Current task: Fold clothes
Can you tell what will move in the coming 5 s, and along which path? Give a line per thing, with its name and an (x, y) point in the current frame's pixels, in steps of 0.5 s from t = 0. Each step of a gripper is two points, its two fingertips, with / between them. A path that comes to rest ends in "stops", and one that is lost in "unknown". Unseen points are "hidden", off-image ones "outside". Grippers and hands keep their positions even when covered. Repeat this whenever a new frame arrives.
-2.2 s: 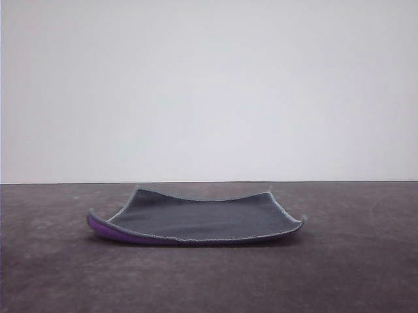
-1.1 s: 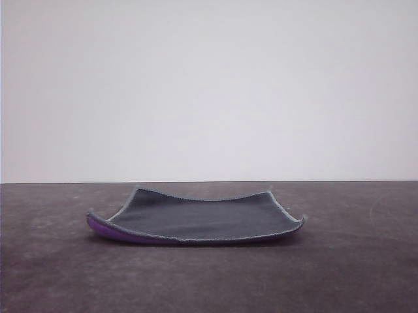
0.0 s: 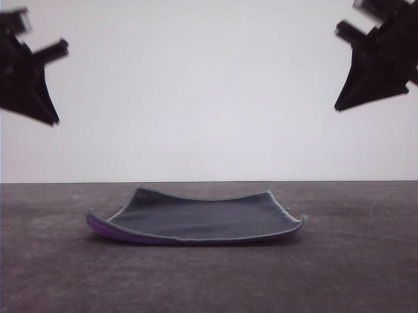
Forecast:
robot's left gripper: (54, 117)/(55, 116) (70, 144)/(73, 143) (69, 146)/(90, 135) (102, 172)/(120, 160) (127, 199)/(143, 188) (141, 201)/(157, 189) (147, 199)/(151, 197) (153, 194)/(153, 194) (146, 202)/(146, 202) (136, 206)/(136, 206) (127, 203)/(128, 201)
robot's right gripper: (335, 104)/(335, 104) (333, 135)/(337, 137) (319, 128)/(347, 143) (288, 149)/(311, 167) (255, 185)/(276, 203) (234, 185)/(254, 203) (243, 195)/(247, 199) (248, 195)/(248, 195) (250, 191)/(250, 191) (253, 189)/(253, 189) (259, 186)/(259, 186)

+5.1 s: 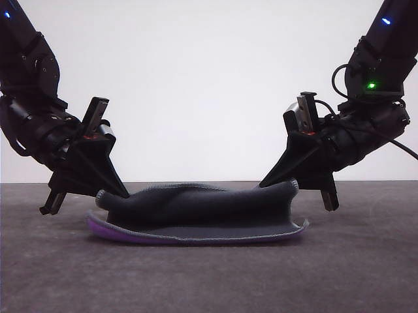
purple and grey cloth: (199, 215) (198, 221) (198, 225) (198, 225) (198, 225) (198, 225) (201, 223) (182, 219) (167, 212) (152, 206) (145, 215)
robot's left gripper: (126, 203)/(127, 201) (118, 211)/(128, 192) (110, 197)/(120, 177) (63, 111)/(76, 101) (23, 60)/(38, 49) stops
robot's right gripper: (259, 186)/(259, 186) (260, 173)/(267, 197) (275, 152)/(282, 179) (329, 58)/(340, 80) (363, 67)/(381, 87) (315, 199)/(335, 221) (266, 208)/(268, 210) (227, 178)/(227, 178) (161, 151)/(161, 151) (120, 164)/(120, 164) (107, 147)/(123, 177)

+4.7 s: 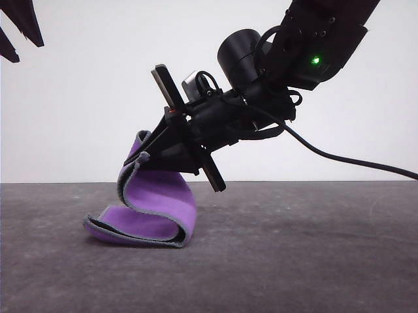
purple and grey cloth: (151, 205) (144, 217) stops
robot's left gripper: (22, 60)/(38, 49) (22, 60)/(38, 49) (22, 59)/(37, 49) (10, 75)/(26, 66) outside/(12, 126) (4, 131)/(5, 130) (11, 128)/(12, 127) outside outside outside outside
robot's right gripper: (119, 162)/(121, 166) (107, 147)/(123, 176) (193, 123)/(211, 145) (366, 53)/(389, 62) outside outside outside stops

